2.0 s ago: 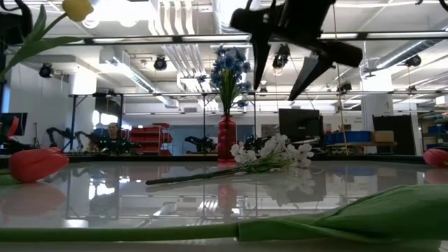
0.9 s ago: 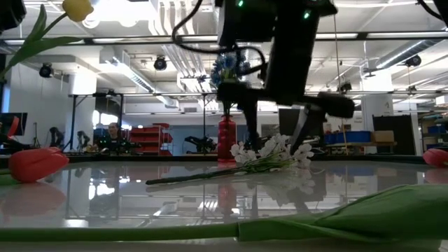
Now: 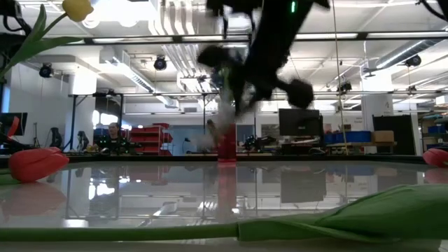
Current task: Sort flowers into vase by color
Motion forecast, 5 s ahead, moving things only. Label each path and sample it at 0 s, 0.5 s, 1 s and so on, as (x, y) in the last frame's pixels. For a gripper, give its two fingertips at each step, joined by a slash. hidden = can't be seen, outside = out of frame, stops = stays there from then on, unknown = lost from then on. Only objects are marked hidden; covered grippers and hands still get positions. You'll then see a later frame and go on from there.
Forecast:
white flower bunch: (221, 122) hidden hidden hidden hidden hidden hidden hidden hidden hidden (14, 42)
robot's left gripper: outside outside outside outside outside outside outside outside outside outside (56, 21)/(56, 21)
robot's right gripper: (235, 96)/(236, 96) outside outside outside outside outside outside outside outside outside outside

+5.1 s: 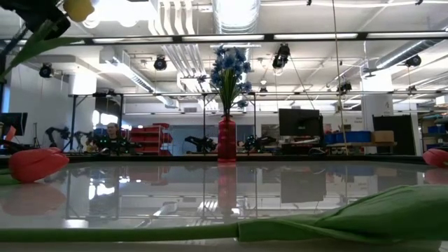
white flower bunch: (14, 42) (19, 25) (18, 38) (16, 35) (30, 37) (37, 32) (39, 31) stops
yellow tulip: (44, 34) (43, 34) (46, 39) stops
gold vase: hidden hidden (6, 144) (7, 143) (7, 143) (6, 141) (4, 138) (2, 136) stops
robot's left gripper: (57, 16)/(57, 16) (35, 22)/(35, 22) (53, 25)/(53, 25) (48, 16)/(48, 16) (56, 32)/(56, 32) (33, 46)/(31, 44) outside outside outside outside outside
robot's right gripper: outside outside outside outside outside outside outside outside outside/(322, 2) outside/(433, 10) outside

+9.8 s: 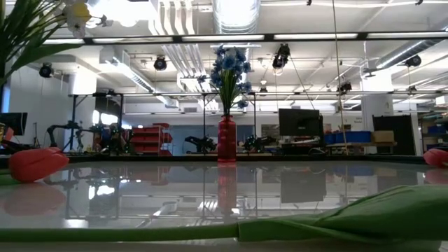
white flower bunch: (41, 29) (37, 27) (36, 27) (36, 27) (36, 27) (34, 26) (34, 24) (49, 32) (57, 36) stops
white flower bunch: hidden hidden (13, 21) (14, 23) (17, 25) (17, 27) (18, 29) (29, 29) (32, 35) stops
yellow tulip: (46, 42) (46, 42) (46, 42) (47, 42) (48, 43) (43, 39) (42, 36) (48, 42) (54, 47) stops
gold vase: (1, 134) (1, 134) (1, 134) (2, 136) (3, 140) hidden hidden (3, 137) (8, 140) stops
robot's left gripper: outside outside outside outside (7, 32)/(7, 32) outside outside (9, 42)/(9, 42) (12, 42)/outside outside outside

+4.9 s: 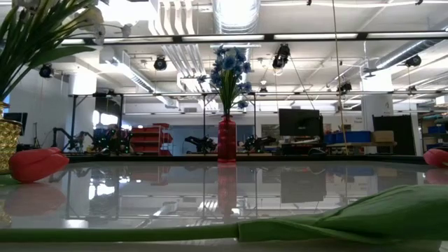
robot's left gripper: outside outside outside outside outside outside (151, 102)/(89, 61) (308, 180)/(378, 194) (330, 242)/outside (292, 84)/(292, 84) outside

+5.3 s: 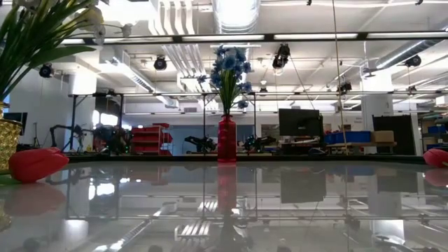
white flower bunch: (57, 36) (58, 39) (57, 39) (56, 39) (55, 39) stops
yellow tulip: (54, 47) (55, 49) (55, 49) (54, 49) (54, 48) (52, 47) (51, 46) (50, 46) (49, 45) stops
tulip with long green stem and leaves: hidden hidden hidden hidden (31, 17) (28, 20) (25, 22) (22, 24) (22, 28) (22, 31) (25, 34)
robot's left gripper: outside outside outside outside outside outside outside outside outside outside (35, 12)/(35, 12)

